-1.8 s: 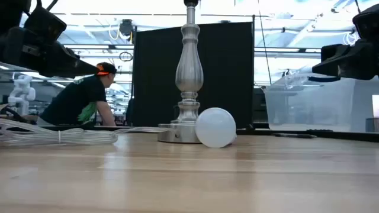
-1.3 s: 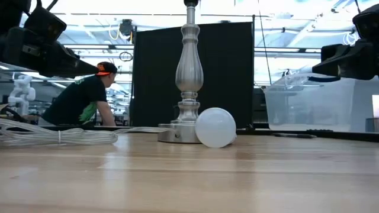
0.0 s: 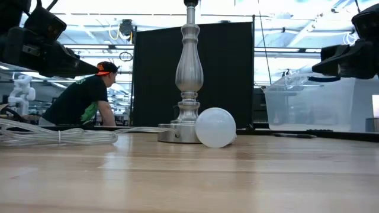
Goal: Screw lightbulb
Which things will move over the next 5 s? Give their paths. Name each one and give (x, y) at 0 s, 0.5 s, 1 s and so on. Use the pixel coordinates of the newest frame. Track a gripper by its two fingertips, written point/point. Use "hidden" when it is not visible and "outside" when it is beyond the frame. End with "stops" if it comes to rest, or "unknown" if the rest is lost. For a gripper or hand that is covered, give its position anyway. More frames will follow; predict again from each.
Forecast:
white light bulb: (216, 127) (216, 127) (216, 127) (216, 127) (216, 127) (216, 127) (216, 127) (234, 128) (254, 128) (263, 128) (267, 128)
left gripper: (98, 70)/(96, 72) (98, 70)/(96, 72) (99, 69)/(97, 72) (100, 61)/(98, 64) (102, 53)/(99, 56) stops
right gripper: (312, 68)/(314, 70) (301, 5)/(304, 9) outside outside (191, 45)/(194, 48) (194, 63)/(199, 66) (208, 95)/(204, 89) (222, 117)/(211, 104) (232, 117)/(221, 106) (268, 88)/(250, 84) (282, 78)/(267, 78)

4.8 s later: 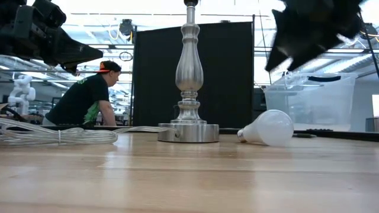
white light bulb: (269, 128) (263, 128) (258, 128) (252, 128) (261, 127) (263, 119) (259, 73) (256, 5) hidden hidden hidden
left gripper: (102, 53)/(100, 56) (102, 54)/(100, 57) (102, 56)/(100, 58) (102, 57)/(99, 59) (102, 57)/(99, 59) (102, 57)/(99, 59) (102, 57)/(99, 59) (102, 56)/(100, 59) (102, 55)/(100, 58) (104, 54)/(103, 58) (110, 56)/(112, 67)
right gripper: (290, 70)/(267, 70) (272, 91)/(268, 90) (254, 112)/(269, 110) (236, 134)/(269, 130) (247, 131)/(275, 126) (251, 123)/(277, 114) (250, 108)/(276, 97) outside outside outside outside

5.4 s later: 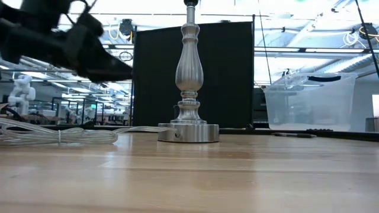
silver table lamp: (189, 80) (189, 80) (189, 80) (189, 80) (189, 80) (189, 80) (195, 80) (204, 79) (204, 79) stops
left gripper: (136, 71)/(134, 76) (159, 82)/(156, 86) (163, 38)/(159, 48) (163, 19)/(161, 29) (164, 13)/(163, 22) (175, 46)/(174, 52) (190, 64)/(187, 69) (203, 66)/(198, 73) (203, 65)/(199, 73) (206, 59)/(201, 68) (202, 47)/(197, 55)

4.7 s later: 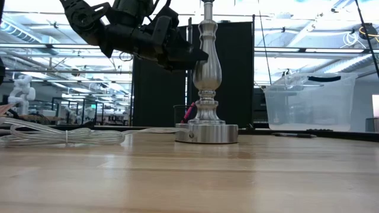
left gripper: (208, 56)/(202, 65) (199, 42)/(194, 50) (190, 27)/(186, 36) outside outside outside outside outside outside outside outside

